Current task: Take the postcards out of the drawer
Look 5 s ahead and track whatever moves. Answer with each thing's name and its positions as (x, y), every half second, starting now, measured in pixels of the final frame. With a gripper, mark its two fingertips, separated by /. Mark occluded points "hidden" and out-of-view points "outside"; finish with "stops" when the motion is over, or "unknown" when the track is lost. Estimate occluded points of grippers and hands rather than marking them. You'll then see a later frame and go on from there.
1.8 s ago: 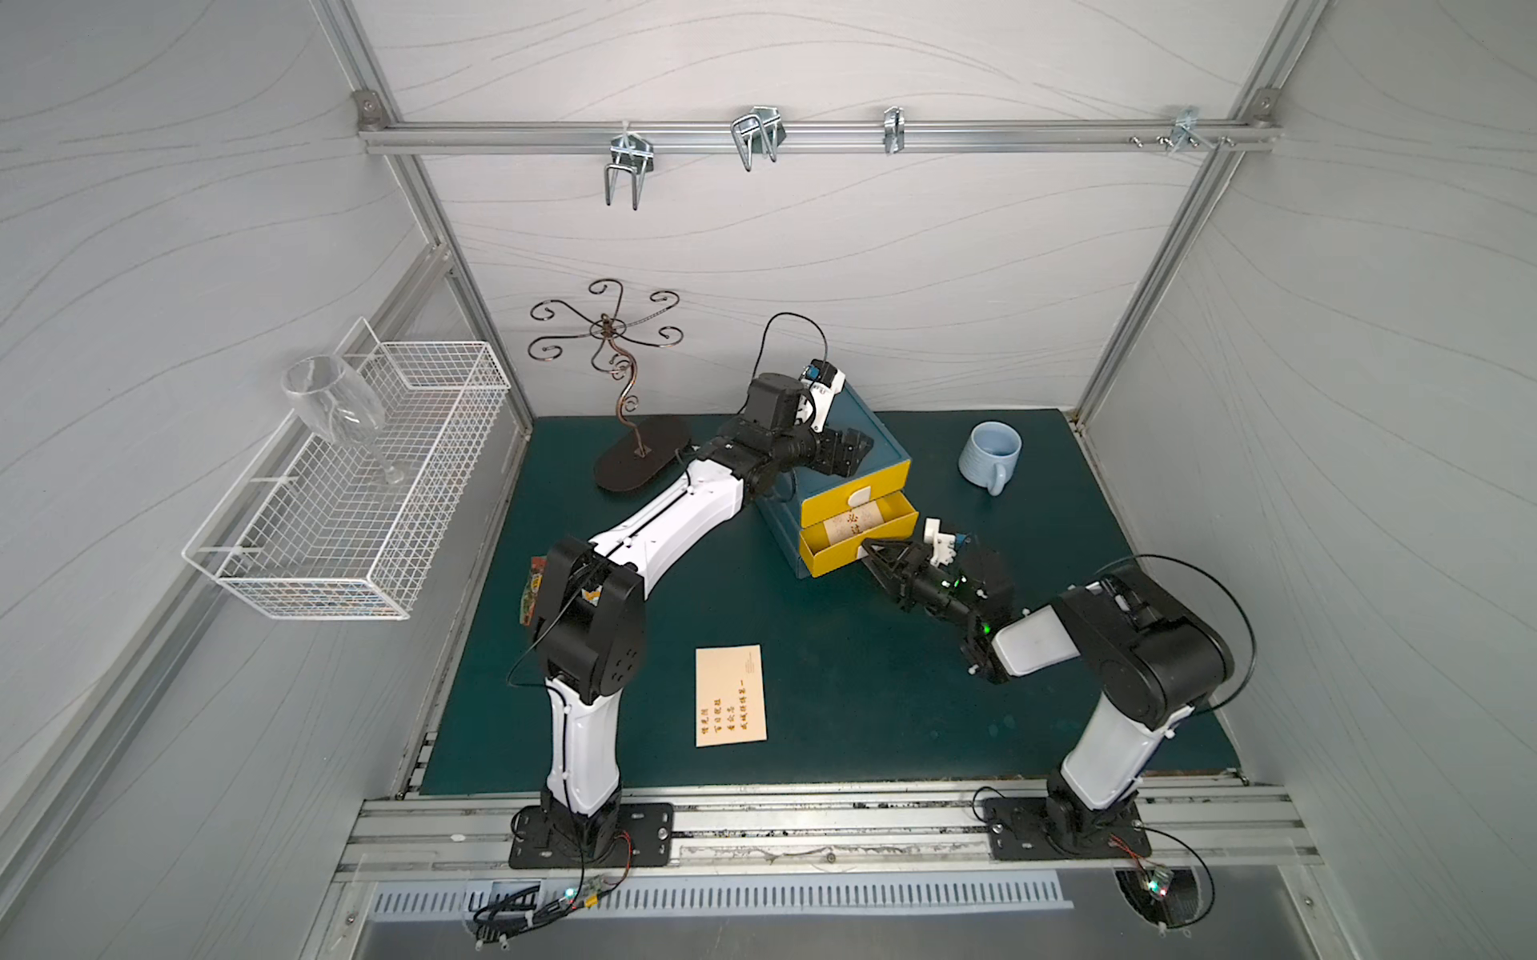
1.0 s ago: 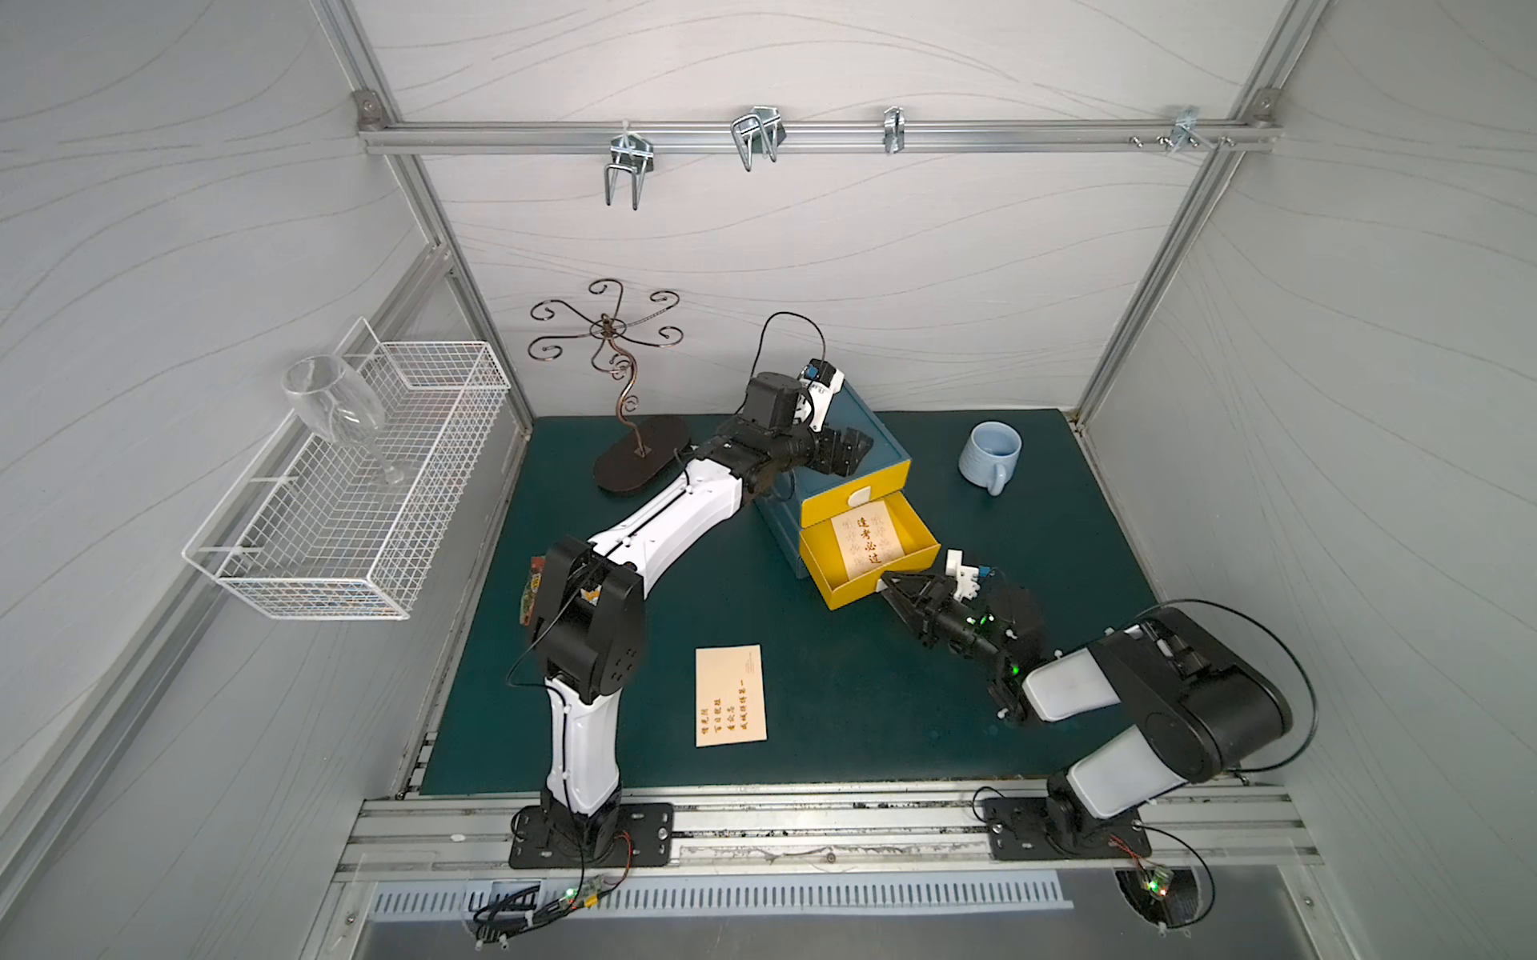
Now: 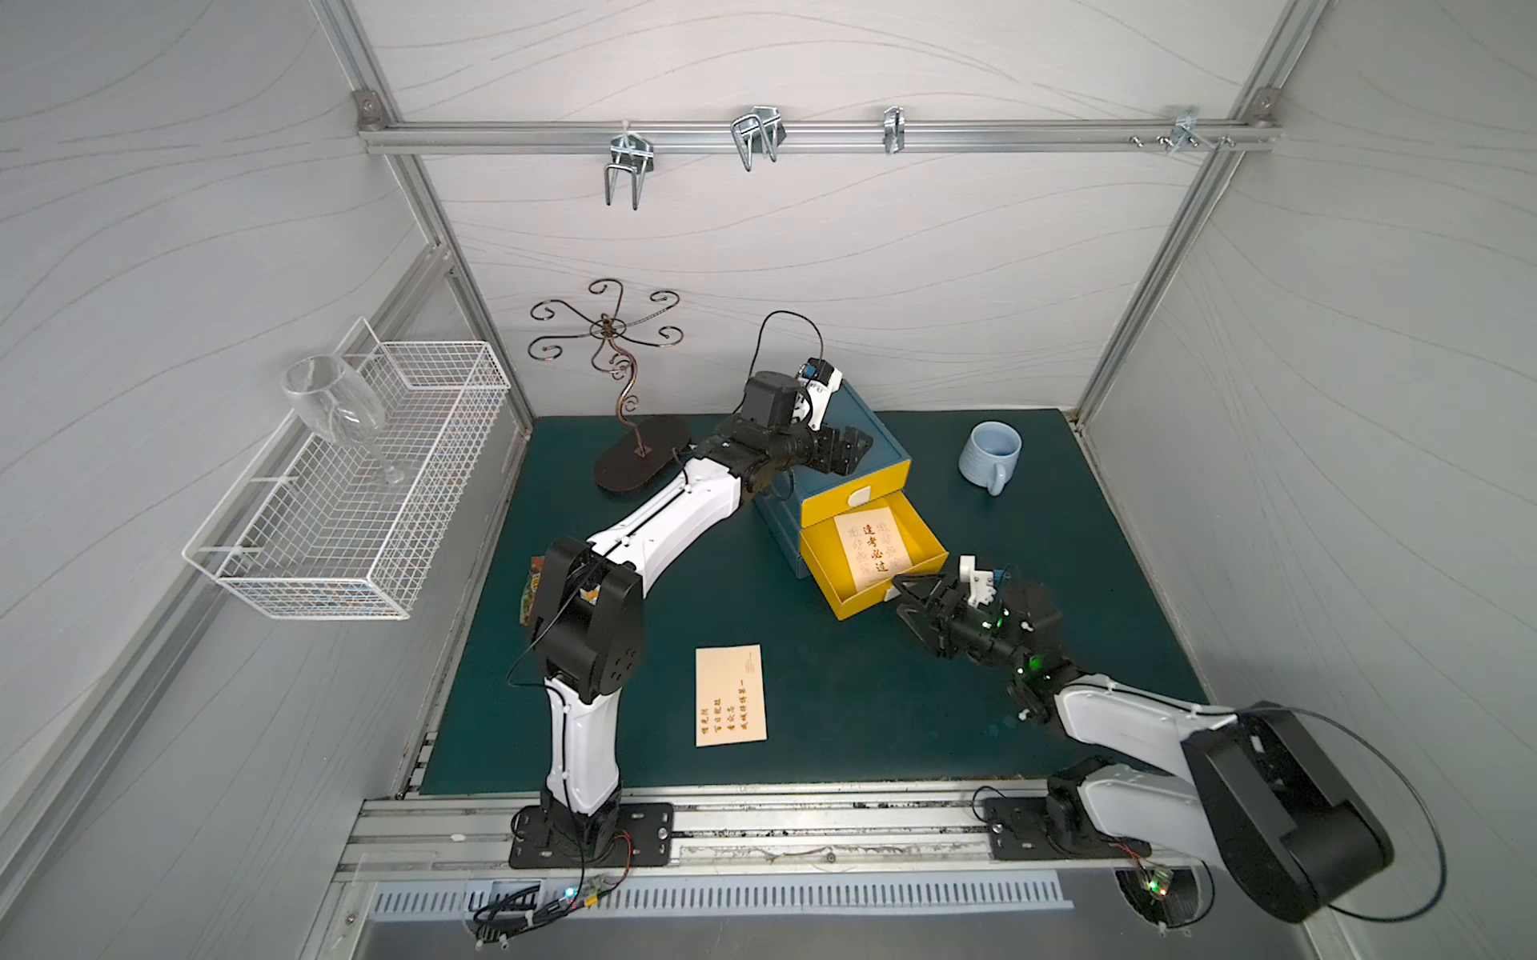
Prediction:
robot's left gripper: (825, 430)/(869, 444) (822, 426)/(869, 434) (830, 514)/(886, 516) (829, 562)/(882, 546) (849, 568)/(899, 545) (855, 568)/(902, 538) (852, 559)/(900, 530) stops
robot's right gripper: (894, 581)/(899, 608) (944, 519)/(960, 540) (924, 515)/(946, 525) (907, 526)/(928, 530) (906, 530)/(922, 532) (906, 531)/(923, 532) (911, 516)/(932, 515) (911, 530)/(920, 529) (916, 538)/(919, 538) stops

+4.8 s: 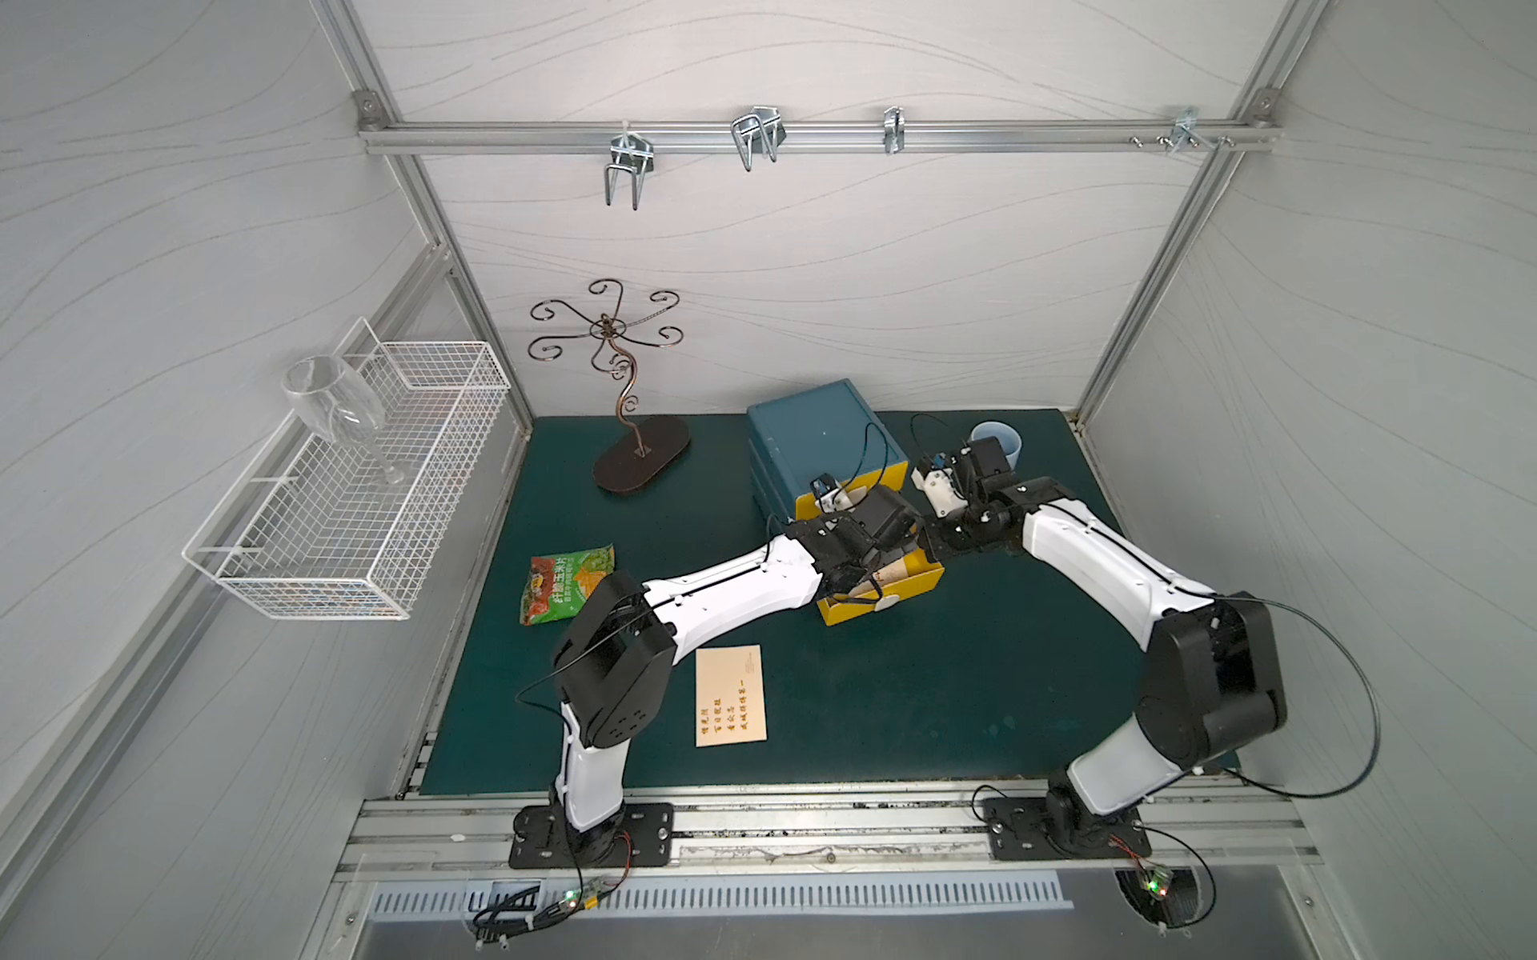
robot's left gripper: (846, 554)/(896, 527) (841, 571)/(891, 544) (848, 576)/(898, 550) (869, 570)/(916, 543) (869, 569)/(915, 541) (860, 568)/(907, 540) (864, 568)/(908, 541) (869, 566)/(907, 538) (889, 556)/(916, 527) (880, 562)/(898, 542) (878, 558)/(879, 558)

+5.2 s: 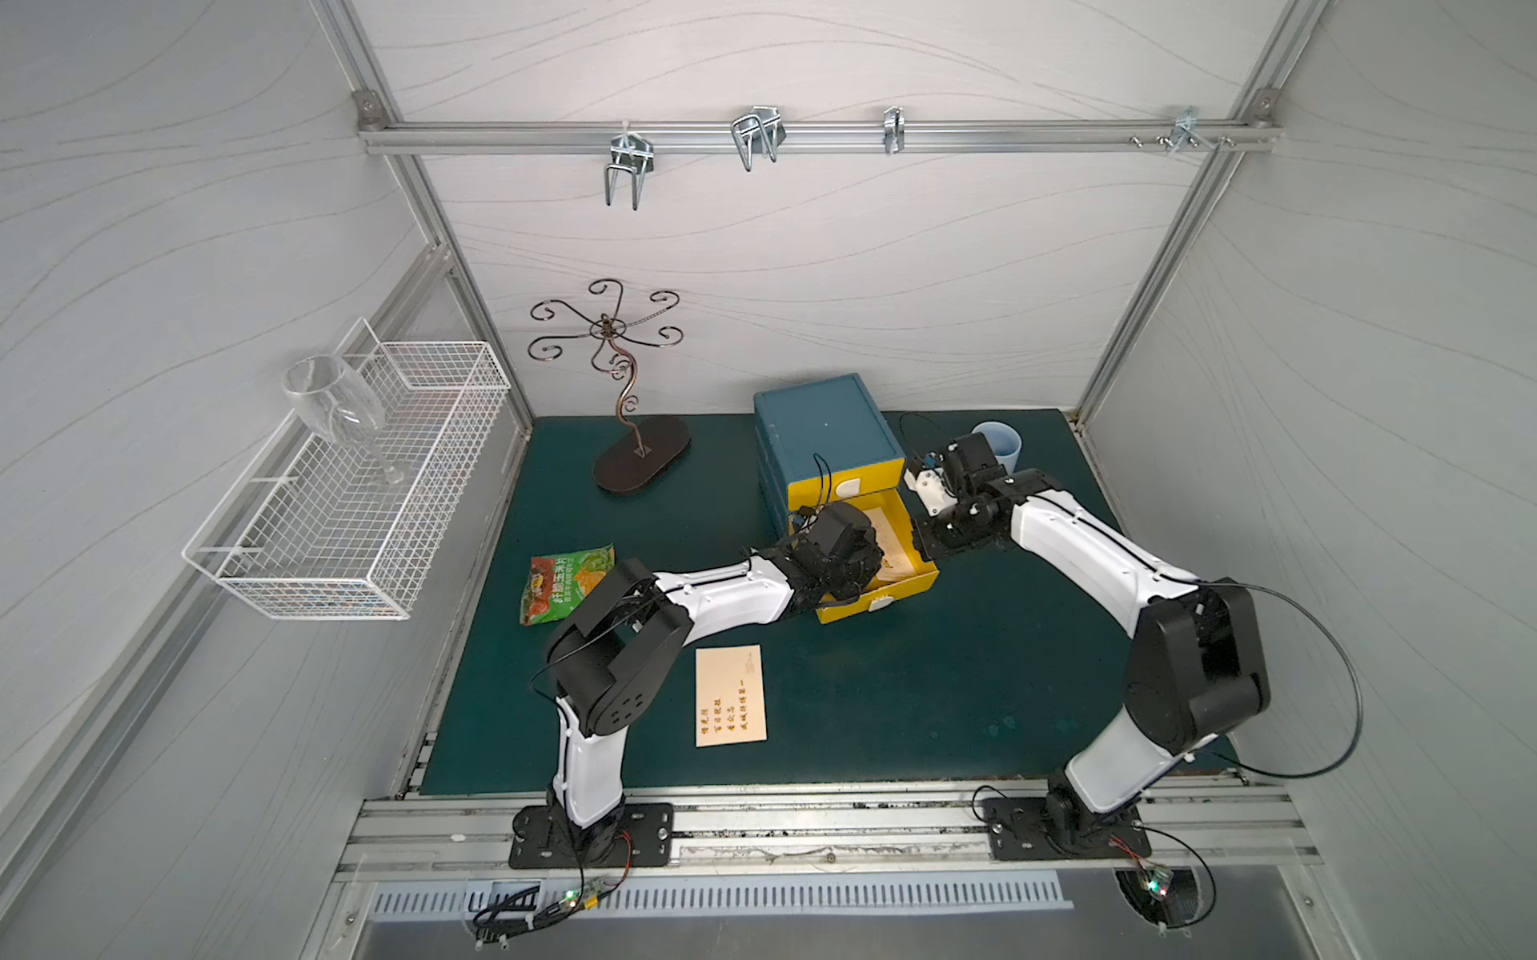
postcard with one column of calligraphy: (872, 550) (874, 542) (871, 539) (866, 546) (858, 568) (867, 575) (878, 574) (893, 607) (872, 699) (851, 710) (830, 696)
robot's left gripper: (876, 555)/(877, 554) (878, 542)/(878, 542) (876, 533)/(876, 532) (873, 542)/(873, 542) (836, 581)/(836, 581) (862, 589)/(862, 589) (876, 584)/(876, 584) (797, 580)/(811, 567) (718, 576)/(742, 557) (709, 587)/(736, 567) (703, 589)/(731, 569)
robot's right gripper: (913, 545)/(917, 544) (908, 546)/(914, 544) (902, 540)/(919, 536) (900, 530)/(926, 524) (936, 505)/(960, 508) (899, 567)/(909, 575) (890, 575)/(891, 577) (907, 606)/(907, 606) (881, 715)/(882, 715) (852, 708)/(853, 708) (828, 700)/(829, 700)

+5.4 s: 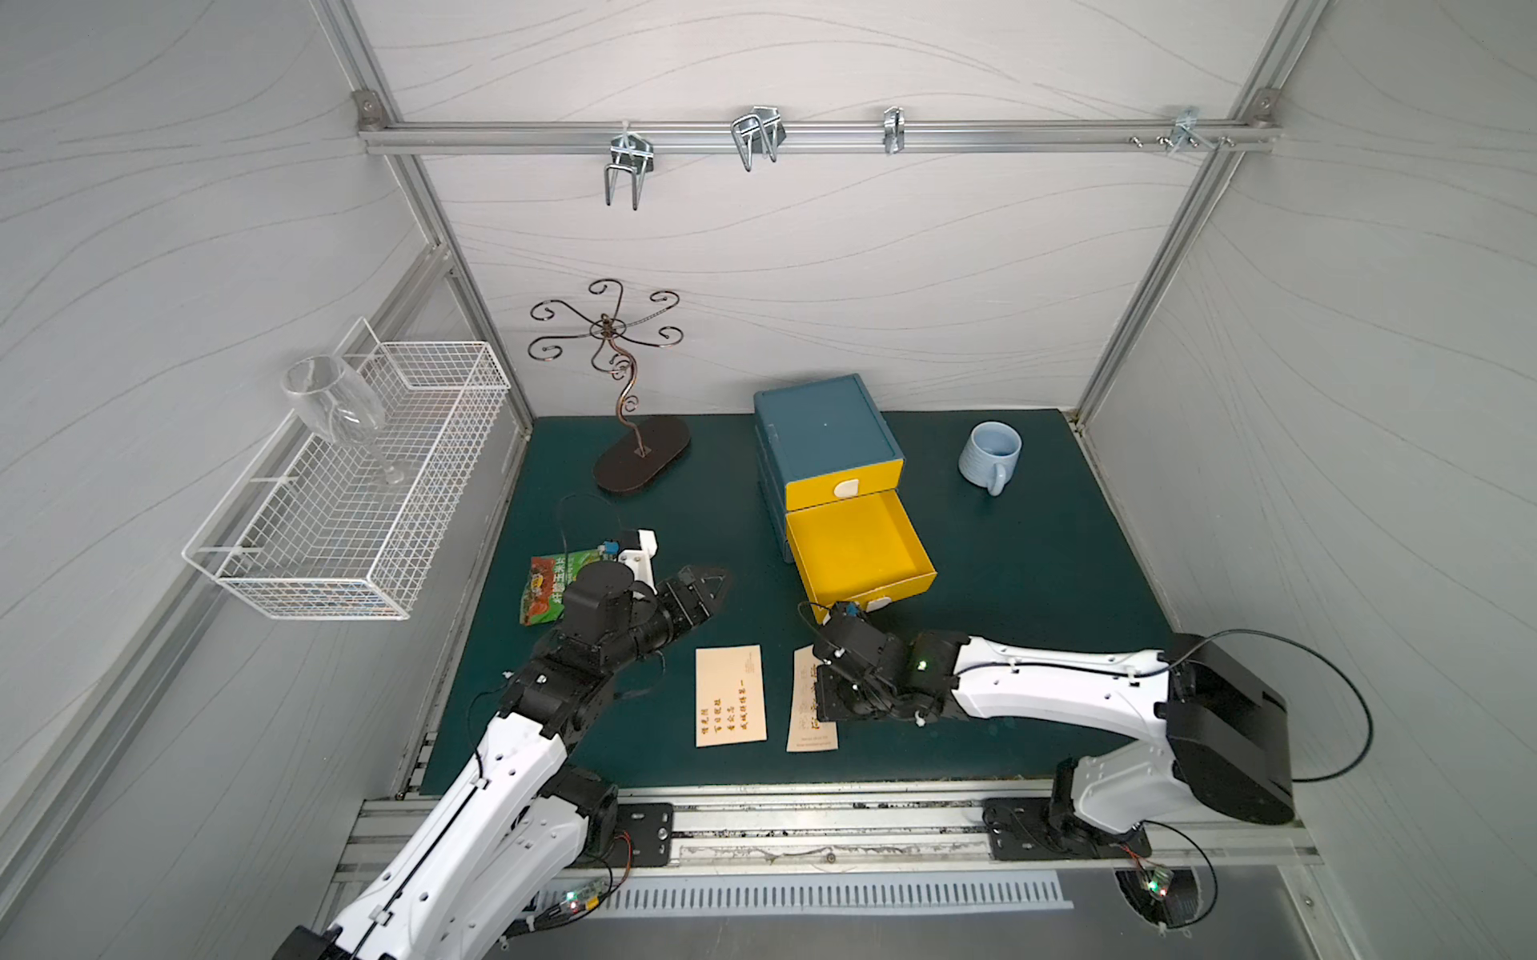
robot's left gripper: (700, 594)/(729, 573) (699, 597)/(728, 575) (696, 598)/(726, 576) (693, 598)/(724, 575) (686, 598)/(717, 575) (683, 599)/(714, 574) (681, 598)/(712, 573) (680, 598)/(710, 573) (679, 597)/(710, 571) (690, 535)/(723, 511) (766, 412)/(798, 393)
robot's right gripper: (820, 699)/(822, 699) (818, 698)/(829, 697) (824, 697)/(843, 696) (804, 725)/(824, 717) (794, 769)/(805, 760) (804, 764)/(813, 758) (808, 750)/(816, 745) (813, 744)/(821, 739) (813, 737)/(821, 732) (814, 663)/(821, 659) (904, 636)/(913, 637)

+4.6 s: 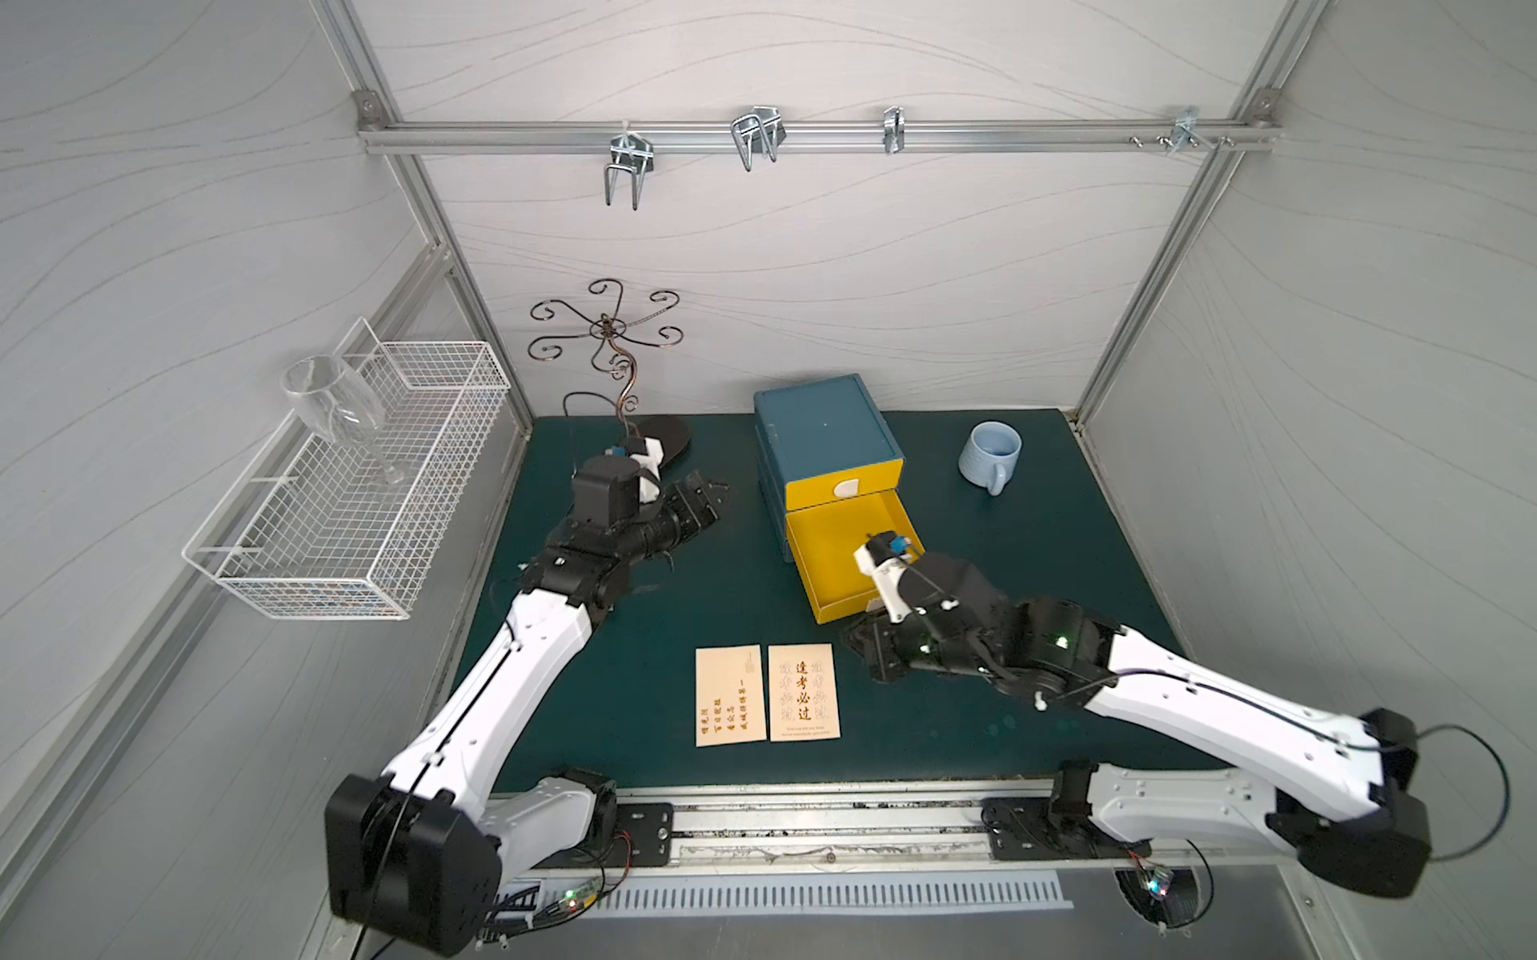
yellow drawer: (860, 557) (860, 557) (860, 557) (857, 549) (848, 525) (838, 501) (833, 488) stops
teal drawer: hidden hidden hidden hidden hidden hidden (831, 509) (831, 509) (833, 514) (837, 528) (842, 542)
robot's left gripper: (701, 509)/(733, 485) (787, 394)/(820, 377) (830, 421)/(863, 410) (839, 424)/(874, 417) (843, 427)/(877, 424) stops
robot's right gripper: (842, 636)/(849, 633) (908, 637)/(919, 640) (891, 623)/(912, 634) (881, 605)/(900, 617) (864, 571)/(882, 582) (851, 533)/(865, 545) (848, 523)/(860, 537) (844, 549)/(851, 566) (840, 543)/(843, 556) (840, 550)/(841, 551) (851, 583)/(851, 584)

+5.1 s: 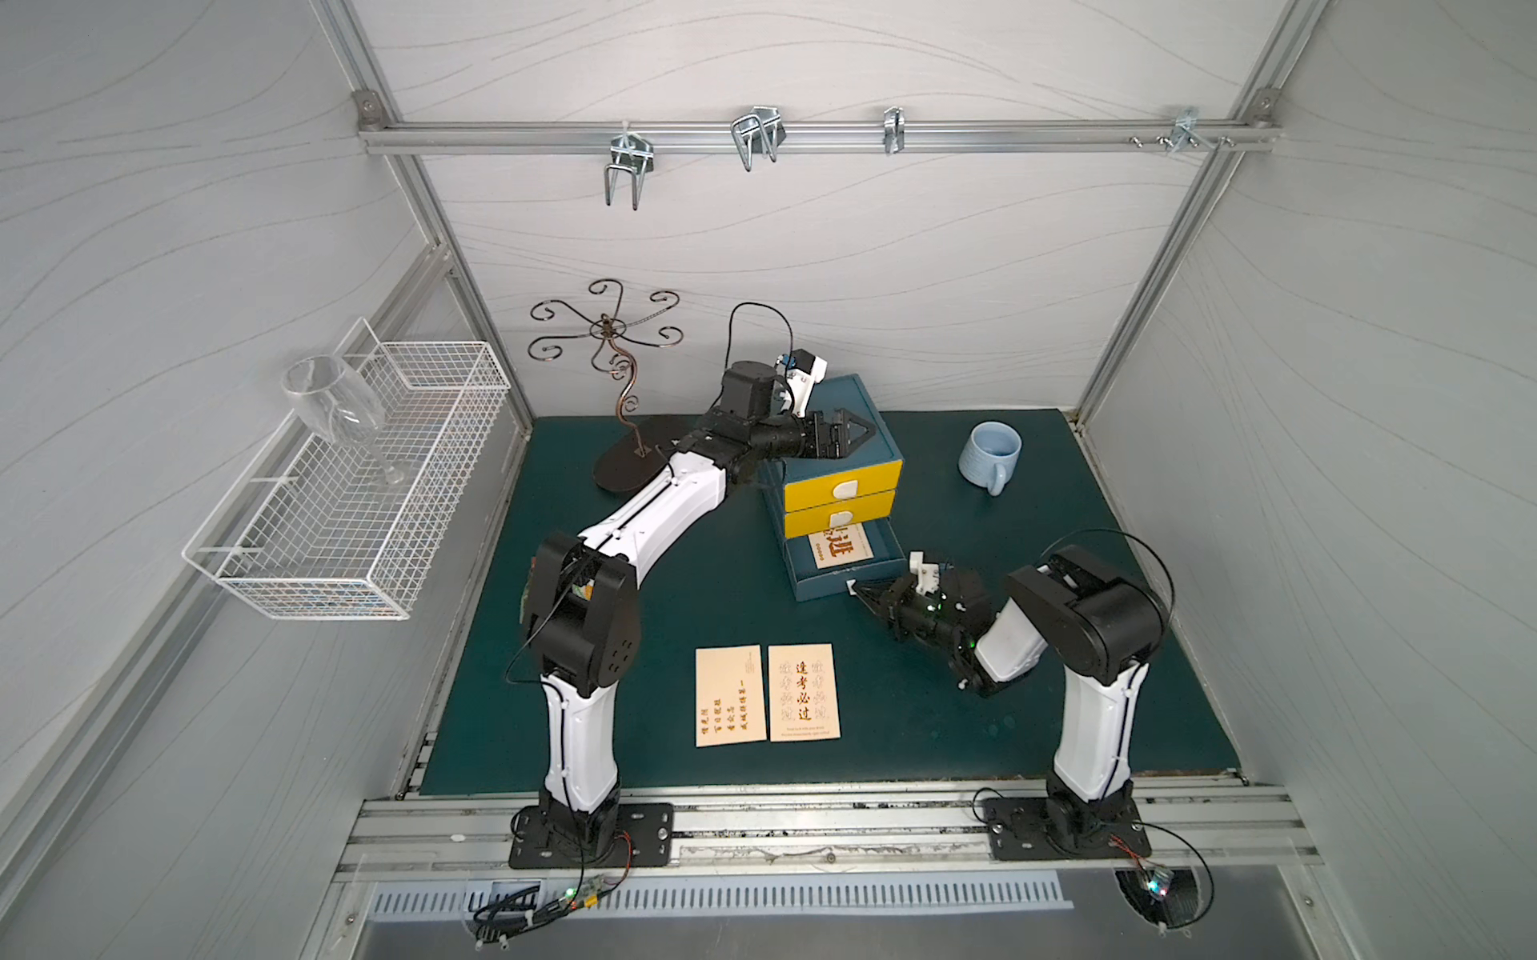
teal drawer: (843, 545) (846, 557) (850, 569) stops
postcard with large bold characters: (836, 530) (840, 542) (844, 553) (848, 562) stops
robot's left gripper: (834, 433)/(871, 432) (832, 433)/(870, 431) (831, 432)/(868, 431) (829, 432)/(867, 430) (826, 431)/(864, 428) (821, 439)/(862, 430) (814, 443)/(861, 434) (821, 551)/(878, 543) (818, 591)/(873, 577) stops
robot's right gripper: (853, 588)/(854, 589) (863, 610)/(864, 611) (867, 620)/(867, 621) (870, 626)/(871, 627) (870, 620)/(873, 632) (872, 610)/(875, 627) (879, 592)/(890, 610) (921, 569)/(938, 580) (912, 573)/(928, 579) (898, 576)/(912, 578) (895, 567)/(906, 567)

